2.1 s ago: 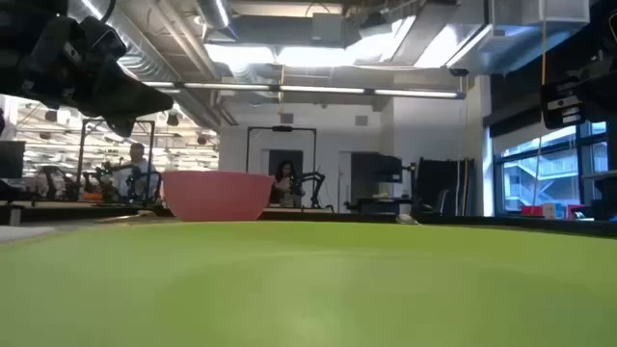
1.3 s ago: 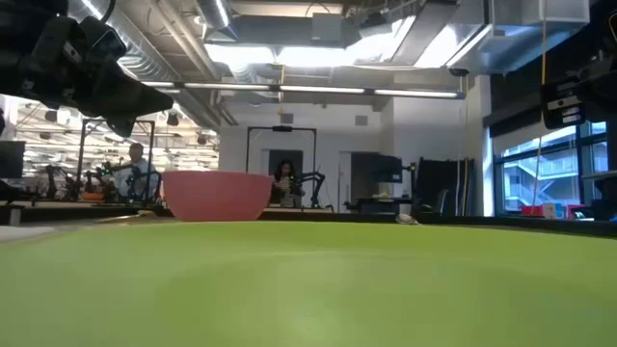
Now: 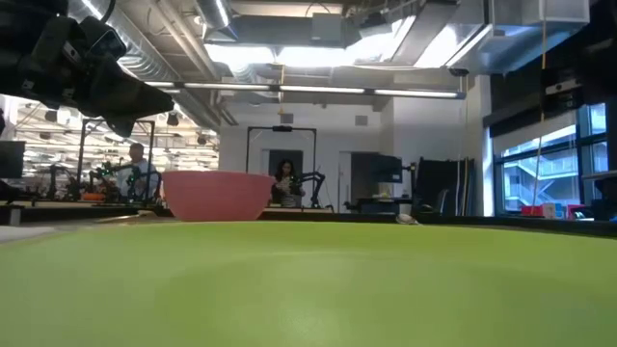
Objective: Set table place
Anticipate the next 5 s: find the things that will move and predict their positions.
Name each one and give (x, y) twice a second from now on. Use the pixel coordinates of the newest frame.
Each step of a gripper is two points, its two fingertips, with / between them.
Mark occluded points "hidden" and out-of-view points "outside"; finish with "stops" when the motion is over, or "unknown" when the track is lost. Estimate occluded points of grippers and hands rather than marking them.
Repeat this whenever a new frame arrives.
robot's left gripper: (175, 105)/(173, 100) (175, 103)/(173, 101) (178, 68)/(177, 67) (180, 51)/(179, 51) (177, 73)/(177, 68) (176, 79)/(176, 72) (175, 81)/(176, 78) (184, 87)/(184, 73) outside outside outside
robot's right gripper: (596, 48)/(582, 54) outside outside outside outside outside outside outside outside outside outside

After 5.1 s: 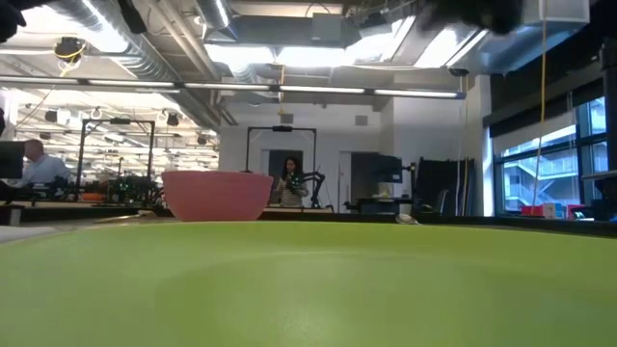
green plate: (314, 287) (314, 287) (314, 287) (314, 287) (314, 287) (324, 272) (350, 233) (375, 194) (368, 168) (329, 173) (319, 196)
robot's right gripper: (416, 13)/(423, 39) (464, 167)/(472, 176) (441, 176)/(449, 185) (438, 210)/(446, 221) (435, 219)/(442, 231) (427, 223)/(434, 235) (415, 246)/(418, 251) (372, 131)/(372, 131) (427, 125)/(427, 125) (401, 170)/(401, 170) (392, 209)/(393, 209)

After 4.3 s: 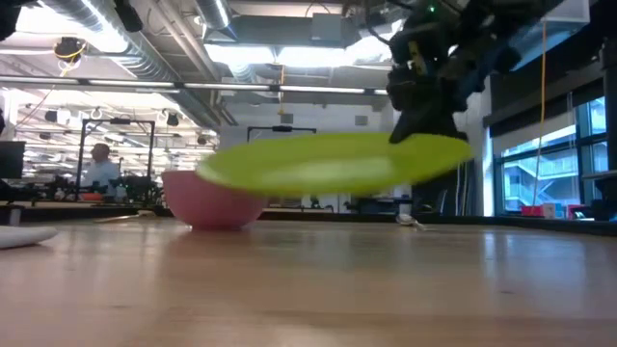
green plate: (334, 164) (323, 187) (313, 210) (296, 230) (293, 235) stops
pink bowl: (217, 199) (217, 199) (217, 199) (217, 199) (217, 199) (217, 199) (217, 199) (217, 199) (215, 187) (235, 142) (279, 120)
robot's left gripper: outside outside outside outside (208, 30)/(207, 10) (241, 73)/(249, 59) (272, 133)/(284, 125) (258, 173)/(271, 169) (243, 199)/(248, 198) (291, 95)/(291, 94) (358, 100)/(359, 100)
robot's right gripper: (393, 144)/(393, 144) (397, 191)/(397, 191) (388, 215)/(389, 218) (381, 207)/(387, 218) (370, 131)/(375, 146) (368, 49)/(369, 64) (368, 47)/(369, 63) (369, 47)/(370, 63) (369, 47)/(369, 63) (370, 44)/(370, 60) (383, 20)/(382, 35)

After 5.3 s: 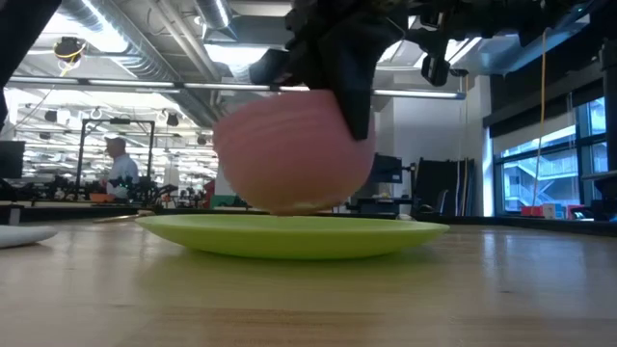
pink bowl: (294, 150) (292, 170) (295, 176) (297, 181) stops
gold fork: (126, 217) (126, 217) (126, 217) (126, 217) (126, 217) (126, 217) (126, 217) (126, 217) (128, 216) (134, 211) (141, 205)
robot's left gripper: (356, 134)/(356, 134) (356, 162)/(361, 160) (352, 148)/(375, 139) (282, 58)/(298, 49) (234, 21)/(246, 16) (144, 80)/(157, 80) (125, 167)/(140, 167) (134, 196)/(149, 195) (124, 210)/(135, 210) (124, 225)/(132, 225) (139, 221)/(140, 221)
robot's right gripper: (386, 17)/(384, 32) (386, 17)/(384, 32) (387, 16)/(385, 31) outside/(398, 5) outside outside/(403, 9) outside/(400, 14) stops

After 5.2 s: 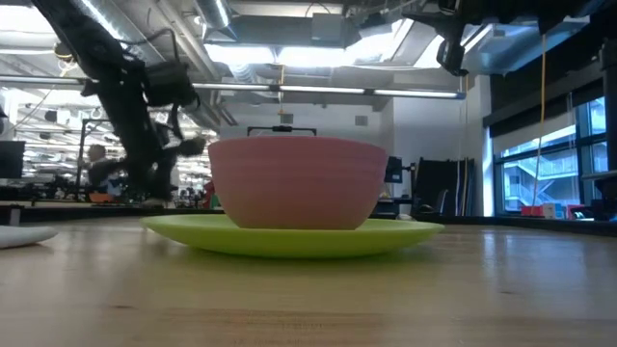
robot's left gripper: (171, 202)/(171, 201) (254, 60)/(254, 60) outside outside outside outside outside outside outside outside outside
robot's right gripper: outside/(400, 14) (398, 7)/(397, 22) (357, 2)/(355, 17) outside outside outside outside outside outside outside outside

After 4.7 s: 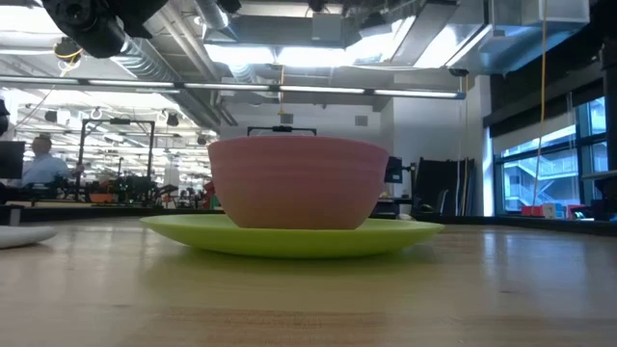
gold fork: hidden hidden (451, 58) (471, 119) (474, 147) (470, 174) (469, 194) (467, 196) (471, 204) (476, 215) (466, 242)
robot's right gripper: outside outside (438, 77)/(439, 80) (463, 121)/(465, 124) (472, 141)/(474, 144) (476, 185)/(479, 188) (473, 200)/(475, 204) (469, 205)/(472, 208) (485, 223)/(488, 227) (492, 236)/(498, 241) (474, 221)/(486, 233)

